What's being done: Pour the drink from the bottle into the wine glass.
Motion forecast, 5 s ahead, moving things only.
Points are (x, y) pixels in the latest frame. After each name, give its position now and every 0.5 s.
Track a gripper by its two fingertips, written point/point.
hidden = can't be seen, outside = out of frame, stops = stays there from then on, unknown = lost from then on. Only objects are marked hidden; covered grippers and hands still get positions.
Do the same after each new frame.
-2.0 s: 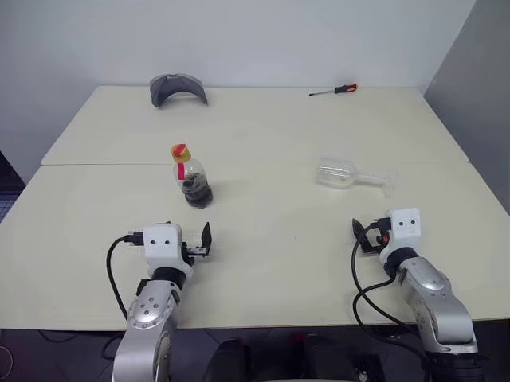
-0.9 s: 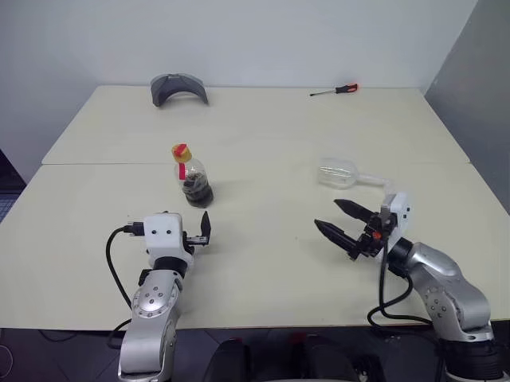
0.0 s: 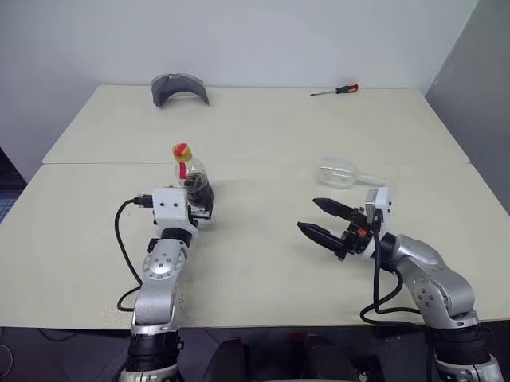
plastic bottle of dark drink: (193, 180) (193, 178) (194, 170) (210, 170) (229, 169) (254, 170) (266, 174) (266, 174) (263, 196) (254, 212) (251, 194)
yellow bottle cap with red tape: (182, 153) (183, 150) (185, 144) (200, 142) (220, 140) (252, 138) (267, 143) (268, 142) (261, 159) (251, 175) (248, 160)
left gripper: (171, 185)/(209, 186) (174, 175)/(211, 178) (182, 162)/(218, 163) (200, 160)/(228, 162) (222, 158)/(245, 162) (252, 159)/(272, 168) (267, 163)/(284, 175) (268, 162)/(285, 174) (276, 186)/(288, 201) (269, 200)/(280, 217) (259, 181)/(274, 196)
right gripper: (297, 223)/(312, 199) (297, 218)/(314, 197) (298, 215)/(316, 193) (292, 192)/(312, 171) (283, 165)/(306, 144) (256, 150)/(277, 130) (250, 144)/(268, 129) (253, 139)/(263, 130) (249, 161)/(248, 148) (254, 162)/(252, 134) (244, 149)/(258, 122)

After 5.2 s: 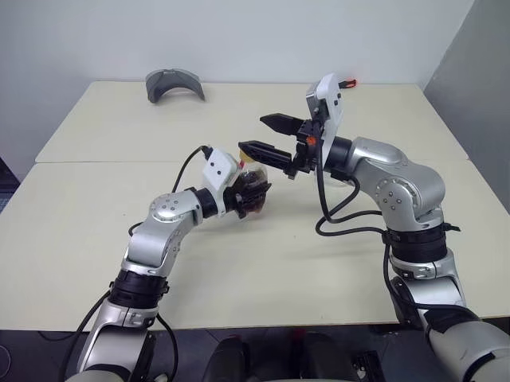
plastic bottle of dark drink: (250, 184) (255, 181) (256, 182) (253, 186) (249, 184) (245, 181) (242, 176) (244, 173) (245, 171) (252, 181) (262, 200)
yellow bottle cap with red tape: (248, 152) (255, 149) (256, 149) (252, 153) (245, 151) (238, 149) (233, 144) (235, 141) (236, 138) (243, 147) (253, 166)
left gripper: (255, 171)/(272, 184) (261, 171)/(278, 183) (262, 172)/(279, 185) (261, 176)/(277, 190) (257, 173)/(273, 187) (253, 170)/(269, 184) (249, 165)/(265, 177) (250, 162)/(266, 175) (251, 161)/(267, 174) (261, 171)/(276, 185) (279, 191)/(290, 207)
right gripper: (238, 143)/(260, 119) (233, 147)/(254, 123) (231, 148)/(247, 130) (229, 150)/(237, 138) (234, 149)/(243, 132) (238, 149)/(250, 125) (235, 148)/(249, 119) (222, 145)/(237, 117) (215, 142)/(228, 120) (225, 154)/(227, 138) (238, 179)/(233, 158)

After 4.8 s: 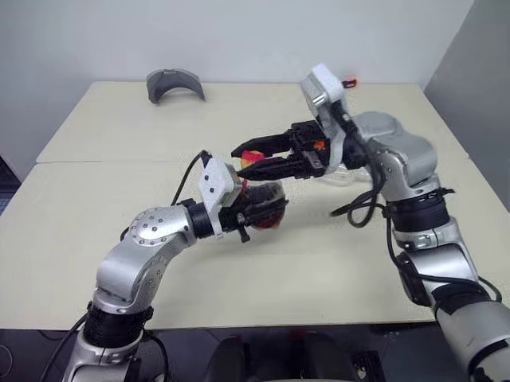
plastic bottle of dark drink: (261, 196) (257, 198) (249, 193) (249, 183) (250, 186) (251, 184) (252, 182) (252, 180) stops
yellow bottle cap with red tape: (253, 162) (248, 164) (240, 162) (242, 151) (243, 154) (250, 151) (256, 146) (255, 143) (254, 142) stops
left gripper: (277, 185)/(288, 201) (271, 188)/(283, 203) (257, 182)/(273, 196) (256, 172)/(271, 186) (257, 174)/(273, 188) (257, 174)/(272, 187) (256, 172)/(271, 186) (255, 170)/(270, 184) (255, 169)/(270, 182) stops
right gripper: (236, 174)/(231, 154) (238, 176)/(239, 148) (237, 170)/(249, 133) (218, 158)/(236, 123) (220, 153)/(240, 119) (245, 157)/(262, 125) (271, 160)/(284, 130) (265, 156)/(279, 127) (253, 148)/(268, 120) (245, 140)/(261, 114) (256, 147)/(269, 121)

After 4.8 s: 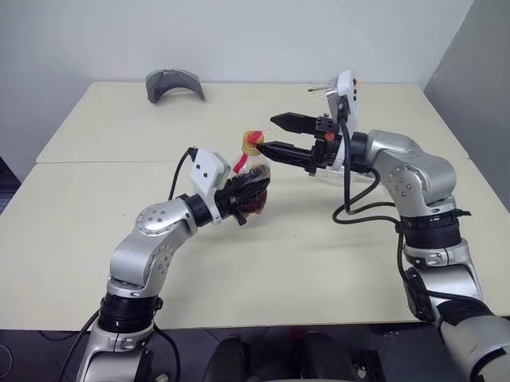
plastic bottle of dark drink: (252, 177) (253, 174) (253, 173) (254, 173) (255, 175) (259, 201) (257, 214) (255, 208) (262, 204) (245, 192) (198, 166)
yellow bottle cap with red tape: (253, 141) (255, 136) (255, 135) (255, 135) (256, 137) (250, 133) (291, 152) (337, 197) (350, 210) (354, 215) hidden
left gripper: (255, 167)/(270, 180) (256, 164)/(271, 177) (256, 162)/(272, 176) (256, 163)/(272, 176) (259, 165)/(274, 179) (270, 191)/(281, 206) (270, 203)/(280, 219) (267, 196)/(278, 212) (273, 193)/(284, 208) (251, 183)/(266, 195) (190, 160)/(214, 166)
right gripper: (256, 146)/(270, 119) (255, 149)/(268, 124) (245, 144)/(258, 120) (240, 136)/(248, 121) (240, 138)/(244, 126) (235, 142)/(232, 123) (277, 160)/(277, 143) (324, 199)/(333, 190) (335, 207)/(354, 202) (321, 209)/(346, 197) (279, 199)/(295, 171)

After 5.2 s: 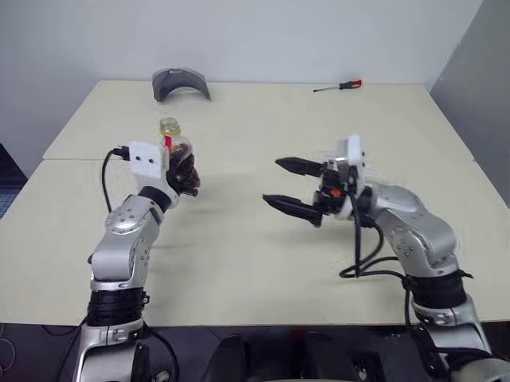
plastic bottle of dark drink: (178, 156) (172, 165) (165, 175) (165, 180) stops
clear wine glass: (354, 175) (354, 175) (354, 175) (354, 175) (354, 175) (354, 175) (354, 175) (354, 175) (354, 175) (353, 175) (333, 165)
left gripper: (166, 151)/(193, 154) (160, 157)/(185, 161) (153, 164)/(178, 168) (153, 168)/(189, 175) (153, 187)/(188, 194) (190, 202)/(220, 217) (245, 208)/(267, 236) (255, 204)/(273, 233) (256, 206)/(274, 237) (256, 203)/(275, 233) (249, 207)/(269, 235)
right gripper: (262, 196)/(275, 161) (245, 188)/(263, 157) (228, 181)/(250, 154) (228, 175)/(251, 150) (229, 174)/(252, 149) (272, 187)/(293, 161) (327, 201)/(345, 171) (347, 191)/(364, 162) (357, 186)/(371, 158) (358, 182)/(367, 161) (340, 170)/(345, 162)

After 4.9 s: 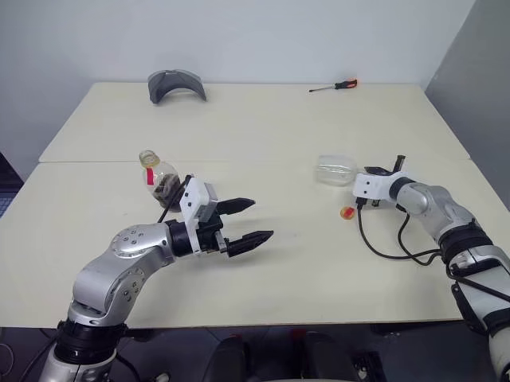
clear wine glass: (351, 174) (258, 126) (245, 149) (257, 164) (266, 173) (257, 167) stops
left gripper: (256, 202)/(274, 232) (223, 227)/(249, 249) (178, 233)/(216, 246) (161, 232)/(203, 242) (164, 228)/(205, 237) (165, 221)/(206, 231) (165, 219)/(205, 228) (148, 223)/(190, 226) (122, 220)/(166, 217) (128, 204)/(169, 203) (141, 192)/(180, 194)
right gripper: (361, 176)/(364, 167) (258, 145)/(267, 141) (242, 165)/(252, 162) (251, 178)/(261, 176) (257, 188)/(268, 185) (252, 188)/(268, 179) (261, 201)/(280, 186) (288, 229)/(300, 203) (300, 250)/(302, 215) (284, 233)/(292, 200) (281, 232)/(291, 200)

